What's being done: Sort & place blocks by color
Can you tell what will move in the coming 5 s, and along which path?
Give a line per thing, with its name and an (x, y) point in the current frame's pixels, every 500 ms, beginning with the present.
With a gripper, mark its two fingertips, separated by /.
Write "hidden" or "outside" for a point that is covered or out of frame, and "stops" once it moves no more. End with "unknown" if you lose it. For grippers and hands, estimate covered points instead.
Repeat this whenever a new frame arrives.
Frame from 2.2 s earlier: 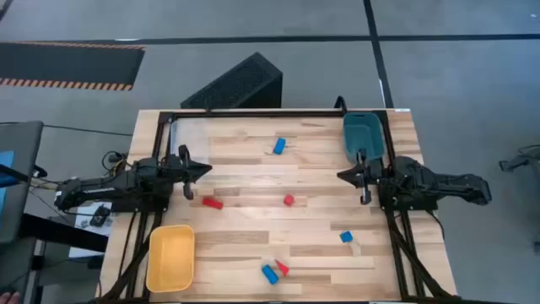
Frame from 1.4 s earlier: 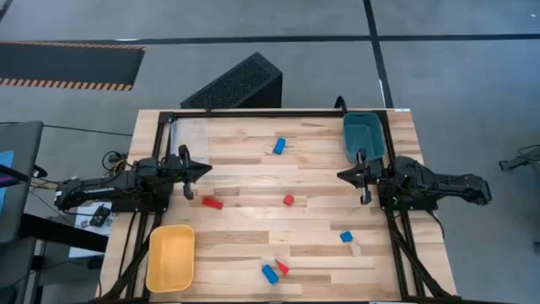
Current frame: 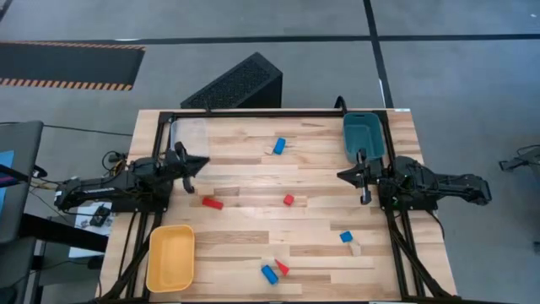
robot's left gripper: (210, 158)/(210, 158) (194, 135)/(194, 135) (209, 149)/(209, 149) (212, 143)/(213, 145) (211, 139)/(215, 146) (229, 141)/(234, 148) (264, 140)/(270, 145) (280, 138)/(287, 143) (278, 140)/(287, 147) (276, 140)/(284, 146) (280, 144)/(282, 145)
robot's right gripper: (338, 177)/(337, 174) (337, 171)/(338, 168) (336, 156)/(337, 155) (316, 141)/(317, 140) (285, 148)/(285, 147) (304, 140)/(305, 139) (329, 140)/(333, 138) (342, 147)/(352, 144) (342, 149)/(352, 146) (341, 149)/(352, 146) (340, 153)/(350, 150)

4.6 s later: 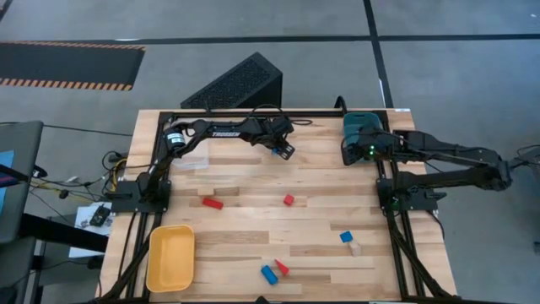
blue rectangular block: (278, 146) (279, 148) (280, 149) (281, 150) (284, 151) (284, 151) (283, 153) (282, 155) (276, 159) (262, 167) (217, 193)
robot's left gripper: (277, 141)/(283, 146) (280, 144)/(281, 145) (282, 141)/(287, 147) (282, 144)/(288, 154) (278, 147)/(282, 155) (281, 150)/(283, 154) (274, 155)/(277, 159) (277, 152)/(281, 157) (277, 158)/(281, 162) (255, 168)/(258, 174) (219, 181)/(222, 187)
robot's right gripper: (341, 150)/(352, 146) (340, 153)/(350, 150) (342, 151)/(352, 149) (342, 151)/(352, 149) (341, 152)/(351, 150) (341, 153)/(350, 149) (341, 153)/(350, 149) (338, 154)/(347, 147) (339, 155)/(347, 148) (335, 146)/(344, 140) (317, 146)/(325, 142)

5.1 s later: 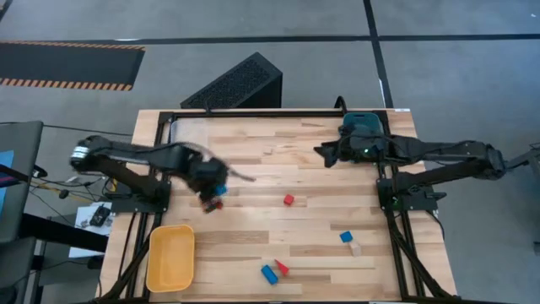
blue rectangular block: (217, 193) (184, 231) (172, 253) stops
robot's left gripper: (210, 190)/(213, 196) (180, 228)/(180, 236) (169, 250)/(168, 257) (170, 248)/(170, 257) (170, 246)/(171, 258) (203, 217)/(205, 229) (249, 196)/(254, 207) (289, 200)/(293, 211) (321, 194)/(327, 205) (349, 211)/(352, 223) (346, 221)/(349, 236)
robot's right gripper: (312, 150)/(319, 146) (289, 167)/(296, 165) (272, 179)/(280, 175) (276, 170)/(285, 165) (275, 171)/(285, 166) (297, 196)/(306, 190) (325, 186)/(333, 177) (340, 180)/(347, 169) (352, 178)/(358, 166) (355, 182)/(361, 170) (354, 181)/(361, 170)

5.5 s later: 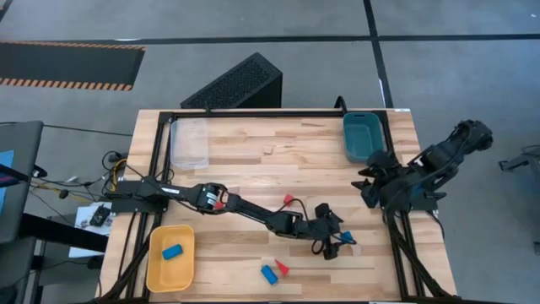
blue cube: (346, 236) (346, 236) (346, 236) (346, 234) (346, 232) (347, 231) (348, 231) (348, 229) (344, 220) (328, 203) (321, 192)
robot's left gripper: (344, 223)/(348, 242) (345, 225)/(349, 242) (343, 227)/(346, 241) (341, 225)/(343, 236) (343, 224)/(345, 236) (347, 222)/(348, 235) (347, 225)/(348, 234) (348, 224)/(349, 230) (344, 214)/(345, 222) (327, 194)/(328, 202) (319, 188)/(321, 196)
robot's right gripper: (352, 183)/(359, 173) (349, 187)/(356, 176) (349, 187)/(356, 176) (349, 186)/(357, 176) (349, 187)/(357, 176) (349, 188)/(356, 178) (350, 189)/(357, 179) (350, 189)/(357, 179) (351, 185)/(358, 175) (363, 166)/(371, 159) (351, 185)/(355, 180)

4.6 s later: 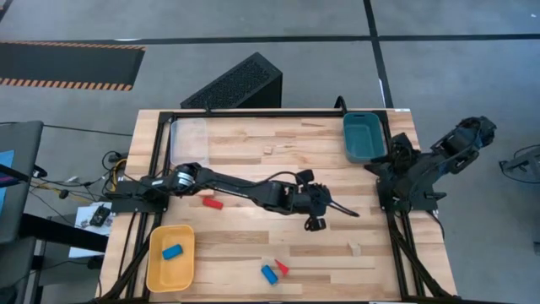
blue cube: (325, 199) (321, 190) (318, 192) (320, 195) (320, 199) (320, 199) (319, 199) (319, 197) (284, 197) (248, 197) (214, 209)
robot's left gripper: (324, 194)/(326, 201) (318, 186)/(321, 194) (315, 186)/(317, 196) (316, 192)/(318, 203) (317, 195)/(318, 206) (319, 191)/(320, 201) (319, 186)/(322, 209) (322, 188)/(323, 201) (304, 170)/(307, 179) (245, 183)/(250, 192) (219, 204)/(224, 210)
robot's right gripper: (362, 168)/(369, 162) (349, 188)/(351, 183) (344, 191)/(339, 187) (326, 200)/(321, 197) (324, 200)/(322, 199) (324, 200)/(322, 199) (324, 200)/(322, 199) (324, 199)/(322, 198) (319, 184)/(318, 181) (318, 179)/(316, 174) (317, 168)/(316, 165)

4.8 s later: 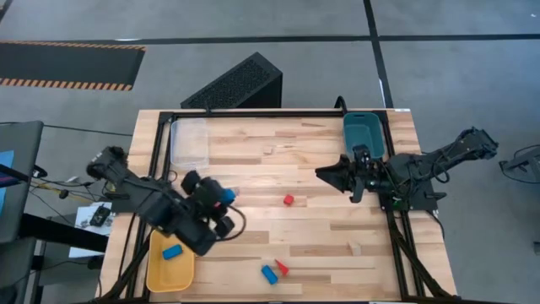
blue rectangular block: (172, 252) (172, 252) (171, 253) (169, 257) (172, 260) stops
blue cube: (227, 197) (194, 227) (174, 244) (174, 243) hidden hidden hidden hidden hidden (176, 236) (176, 236)
robot's left gripper: (227, 192)/(232, 199) (196, 223)/(201, 228) (178, 241)/(182, 245) (170, 239)/(177, 245) (179, 243)/(187, 250) (206, 234)/(215, 242) (192, 253)/(202, 261) (222, 243)/(229, 254) (265, 252)/(261, 268) (274, 263)/(267, 276) (274, 267)/(266, 278)
robot's right gripper: (318, 173)/(316, 170) (317, 174)/(315, 171) (290, 181)/(291, 179) (277, 198)/(278, 196) (292, 195)/(294, 193) (293, 217)/(296, 214) (296, 222)/(298, 219) (297, 233)/(299, 230) (294, 243)/(297, 240) (301, 252)/(303, 250) (301, 253)/(304, 251)

